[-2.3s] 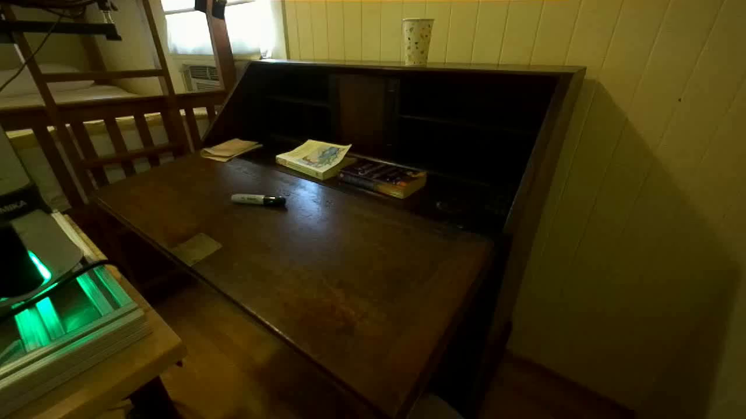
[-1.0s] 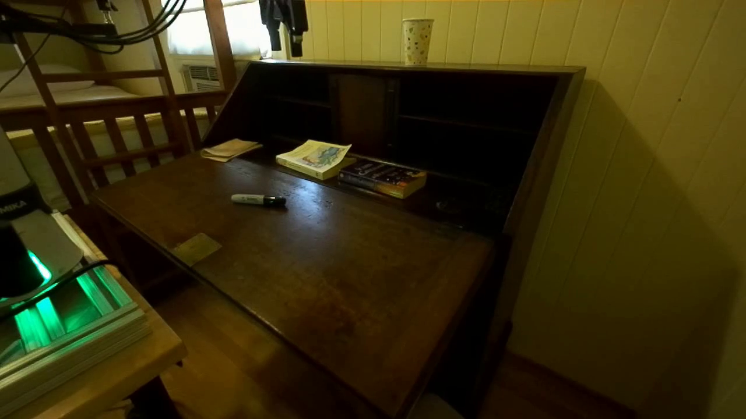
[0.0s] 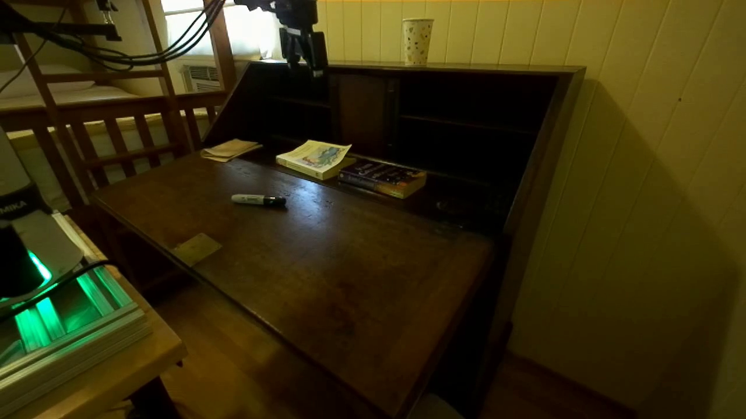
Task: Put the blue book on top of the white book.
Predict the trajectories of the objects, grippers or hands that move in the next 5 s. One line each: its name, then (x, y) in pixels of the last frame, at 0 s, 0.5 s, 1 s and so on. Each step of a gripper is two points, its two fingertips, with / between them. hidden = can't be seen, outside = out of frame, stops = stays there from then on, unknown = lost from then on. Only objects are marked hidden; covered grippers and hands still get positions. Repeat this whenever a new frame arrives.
dark blue paperback book: (384, 178) (384, 178) (384, 178) (384, 178) (384, 178) (384, 179) (389, 181) (396, 183) (400, 185) (405, 186) (409, 187)
gripper: (319, 89)/(300, 82) (342, 129)/(323, 122) (363, 147)/(340, 142) (371, 157)/(348, 153) (373, 165)/(350, 162) (371, 170)/(348, 166) (369, 171)/(355, 168) (365, 172)/(362, 171) (382, 163)/(367, 160) (395, 163)/(372, 159) (405, 167)/(384, 166)

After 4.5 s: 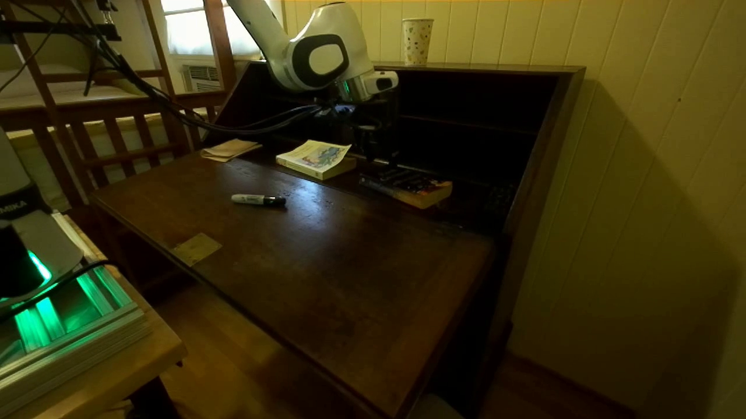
dark blue paperback book: (406, 186) (409, 187) (413, 189) (416, 190) (408, 188) (393, 175) (378, 162) (364, 157) (350, 156) (336, 155) (329, 156)
gripper: (395, 163)/(373, 160) (406, 168)/(385, 166) (407, 166)/(398, 166) (406, 166)/(402, 165) (401, 164)/(398, 164) (392, 145)/(389, 145) (379, 130)/(376, 130) (366, 127)/(363, 127) (351, 120)/(349, 120) (337, 125)/(335, 125) (329, 130)/(327, 130)

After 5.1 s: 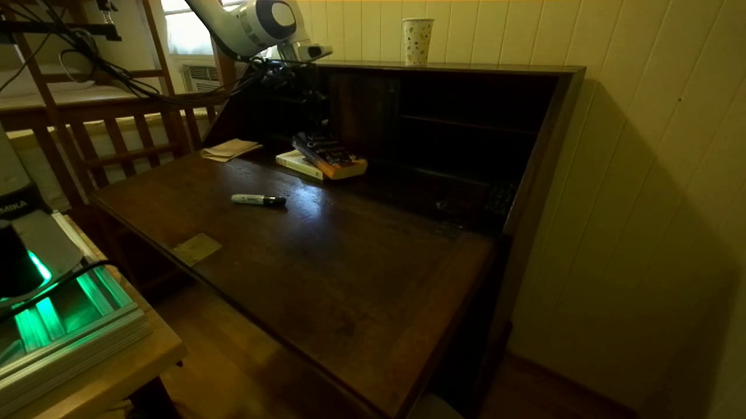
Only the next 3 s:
gripper: (328, 131)/(326, 131) (319, 135)/(317, 135) (313, 136)/(311, 136) (311, 136)/(309, 136) (313, 135)/(308, 134) (314, 121)/(302, 119) (307, 102)/(296, 98)

